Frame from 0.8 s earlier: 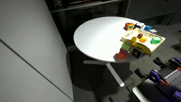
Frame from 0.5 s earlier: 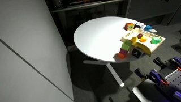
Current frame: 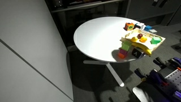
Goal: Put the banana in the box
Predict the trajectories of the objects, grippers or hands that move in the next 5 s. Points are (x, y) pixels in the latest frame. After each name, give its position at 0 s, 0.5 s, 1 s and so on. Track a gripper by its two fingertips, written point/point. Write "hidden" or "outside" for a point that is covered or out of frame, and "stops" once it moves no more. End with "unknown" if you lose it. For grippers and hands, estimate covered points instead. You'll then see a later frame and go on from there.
yellow banana: (143, 48) (143, 48) (143, 48) (143, 48) (143, 48) (143, 48) (143, 48) (143, 48) (143, 48) (143, 48) (142, 43)
black robot gripper: (154, 6)/(160, 7) (149, 14)/(156, 15) (144, 23)/(151, 22) (140, 31)/(147, 29) (139, 36)/(146, 33) (138, 39)/(145, 36) (138, 40)/(145, 37) (137, 43)/(144, 39) (137, 45)/(142, 42) (138, 47)/(141, 44) (138, 43)/(141, 40)

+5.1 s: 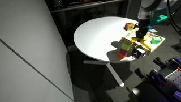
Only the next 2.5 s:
yellow banana: (142, 42) (149, 38) (151, 39) (149, 41) (146, 42) (144, 44)
black robot gripper: (139, 42)/(141, 39) (145, 36)/(148, 34) (148, 33)/(154, 32) (148, 33)/(155, 32) stops

